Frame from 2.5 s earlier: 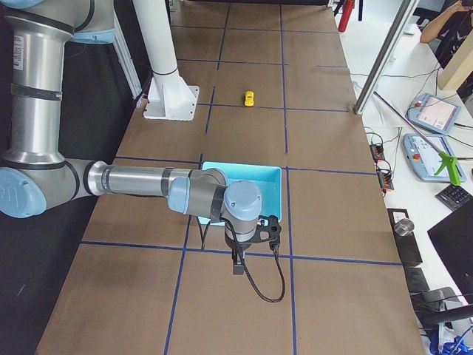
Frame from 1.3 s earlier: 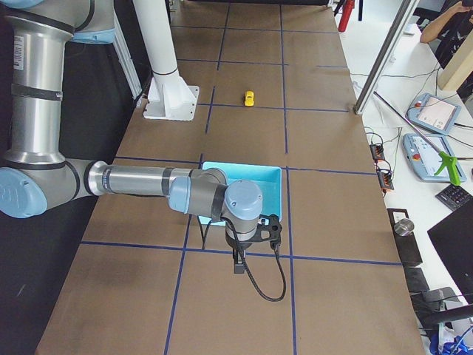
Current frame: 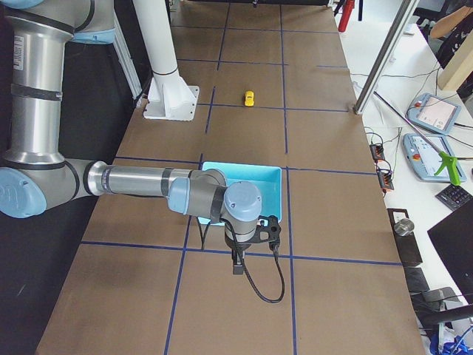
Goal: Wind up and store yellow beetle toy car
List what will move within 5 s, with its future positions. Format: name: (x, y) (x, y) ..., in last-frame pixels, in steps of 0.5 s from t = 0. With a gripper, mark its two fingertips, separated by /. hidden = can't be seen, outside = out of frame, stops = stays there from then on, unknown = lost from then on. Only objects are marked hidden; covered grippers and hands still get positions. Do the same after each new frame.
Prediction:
robot's left gripper: (263, 2)/(255, 8) (259, 22)/(247, 27) (256, 45)/(241, 48) (255, 58)/(239, 60) (254, 68)/(239, 69) (259, 81)/(244, 82) (259, 89)/(243, 89) (256, 94)/(241, 94) (257, 96)/(241, 97) (257, 99)/(242, 99) (256, 101)/(241, 101)

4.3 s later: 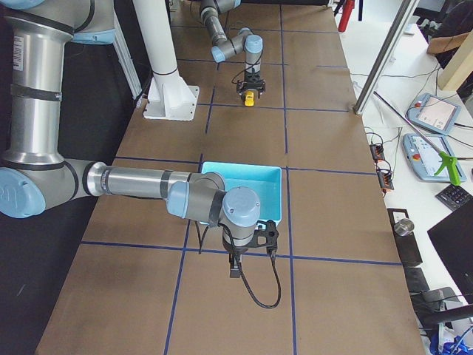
yellow beetle toy car: (249, 98) (249, 98) (248, 98) (249, 98) (250, 98) (250, 98) (251, 95) (253, 90) (253, 82) (253, 74) (250, 94)
robot's left gripper: (257, 98)/(242, 98) (257, 100)/(242, 100) (254, 102)/(241, 101) (252, 102)/(244, 102) (253, 102)/(245, 102) (254, 103)/(246, 103) (255, 102)/(247, 102) (257, 95)/(248, 95) (256, 88)/(247, 88) (258, 78)/(249, 79) (264, 70)/(250, 71)

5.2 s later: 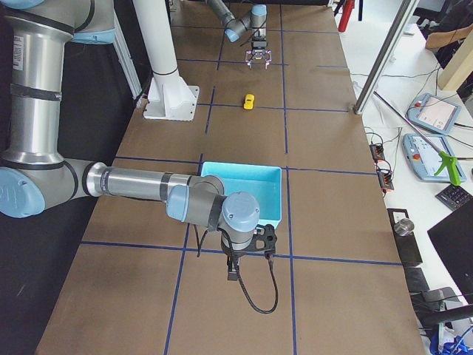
yellow beetle toy car: (249, 101) (240, 155) (240, 159) (239, 162) (239, 162) (239, 162) (239, 162) (239, 162) (239, 162) (239, 162) (239, 154)
robot's left gripper: (265, 70)/(251, 70) (268, 62)/(254, 62) (274, 45)/(262, 45) (276, 26)/(268, 28) (277, 4)/(273, 9) outside/(267, 0) outside outside outside stops
robot's right gripper: (233, 244)/(232, 273) (233, 244)/(232, 273) (232, 244)/(231, 273) (237, 231)/(238, 259) (244, 189)/(254, 210) (239, 157)/(256, 170) (234, 145)/(253, 148) (226, 150)/(245, 151) (227, 157)/(246, 157) (227, 161)/(245, 161) (233, 161)/(242, 161)

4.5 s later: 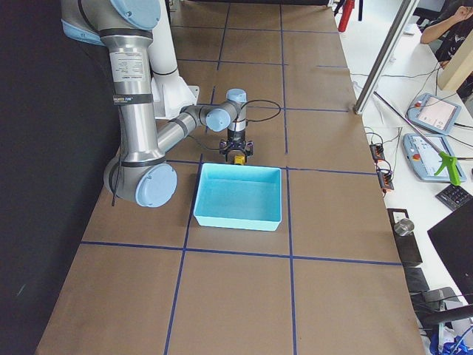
yellow beetle toy car: (239, 162) (239, 154) (239, 147) (240, 159) (241, 179) (241, 193) (242, 199) (243, 200) (244, 201) (244, 202) hidden
robot's right gripper: (227, 161)/(245, 161) (233, 161)/(242, 161) (235, 143)/(245, 142) (236, 156)/(246, 155) (236, 180)/(247, 179) (235, 194)/(246, 194) (236, 198)/(246, 198) (238, 199)/(249, 199) (234, 197)/(250, 198) (233, 191)/(254, 194) (240, 194)/(262, 205)

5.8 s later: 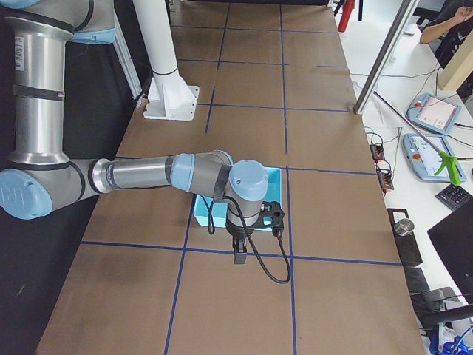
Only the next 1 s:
robot's right gripper: (235, 230)/(237, 258) (233, 234)/(232, 263) (231, 239)/(229, 267)

